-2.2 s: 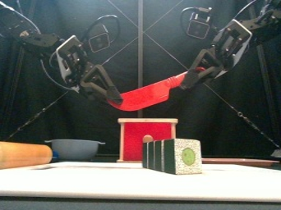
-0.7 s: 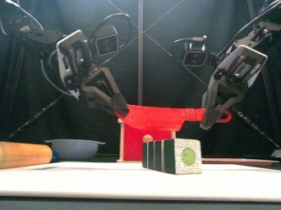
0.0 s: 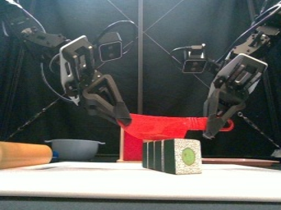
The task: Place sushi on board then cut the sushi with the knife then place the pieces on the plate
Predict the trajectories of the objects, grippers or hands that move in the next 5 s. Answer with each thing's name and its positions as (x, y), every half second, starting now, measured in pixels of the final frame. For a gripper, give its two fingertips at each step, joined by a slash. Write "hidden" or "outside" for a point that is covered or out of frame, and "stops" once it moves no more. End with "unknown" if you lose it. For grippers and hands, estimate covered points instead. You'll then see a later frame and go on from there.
red plastic knife: (170, 126) (172, 129) (173, 133) (172, 139) (171, 145) (169, 147) (170, 129) (171, 120) (174, 118) (173, 127) (173, 137)
robot's left gripper: (119, 109)/(119, 100) (119, 110)/(120, 101) (119, 117)/(120, 108) (118, 127)/(119, 119) (116, 138)/(117, 132) (117, 137)/(118, 131) (125, 113)/(125, 106) (128, 100)/(127, 92) (125, 99)/(124, 90) (123, 113)/(122, 105) (121, 123)/(120, 116)
robot's right gripper: (206, 125)/(206, 126) (206, 127)/(206, 128) (208, 129)/(207, 130) (208, 130)/(208, 131) (207, 143)/(206, 143) (205, 140)/(205, 141) (201, 120)/(200, 121) (202, 114)/(202, 115) (207, 112)/(206, 113) (207, 119)/(206, 120) (210, 130)/(209, 131)

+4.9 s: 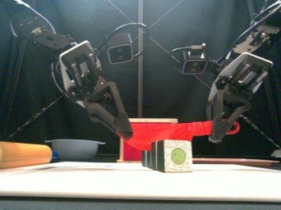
red plastic knife: (173, 134) (173, 149) (173, 140) (173, 126) (175, 110) (180, 110) (181, 116) (182, 123) (182, 125) (182, 125) (180, 127)
robot's left gripper: (122, 119)/(121, 111) (117, 135)/(116, 129) (120, 130)/(119, 124) (124, 111)/(123, 103) (126, 95)/(124, 85) (124, 102)/(122, 92) (122, 109)/(120, 99) (121, 111)/(120, 101) (122, 112)/(121, 102) stops
robot's right gripper: (209, 127)/(208, 128) (212, 141)/(211, 141) (211, 135)/(210, 136) (207, 118)/(206, 120) (211, 106)/(210, 108) (219, 110)/(218, 111) (222, 119)/(221, 120) (223, 119)/(222, 120) (223, 123)/(222, 124) (221, 124)/(220, 125) (217, 121)/(216, 123)

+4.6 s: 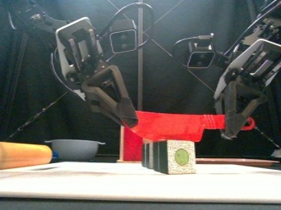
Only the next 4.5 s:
red plastic knife: (182, 125) (180, 127) (177, 129) (179, 133) (183, 144) (184, 148) (184, 150) (184, 121) (183, 98) (179, 98)
robot's left gripper: (122, 114)/(121, 105) (123, 112)/(122, 102) (122, 114)/(121, 104) (122, 117)/(120, 108) (121, 129)/(120, 120) (118, 139)/(116, 131) (119, 134)/(118, 125) (124, 107)/(122, 96) (132, 88)/(129, 77) (137, 91)/(134, 71)
robot's right gripper: (220, 123)/(219, 124) (216, 121)/(215, 122) (211, 119)/(210, 120) (213, 120)/(212, 122) (225, 135)/(223, 136) (226, 142)/(225, 143) (226, 140)/(225, 141) (219, 117)/(218, 118) (220, 87)/(218, 89) (219, 88)/(218, 90)

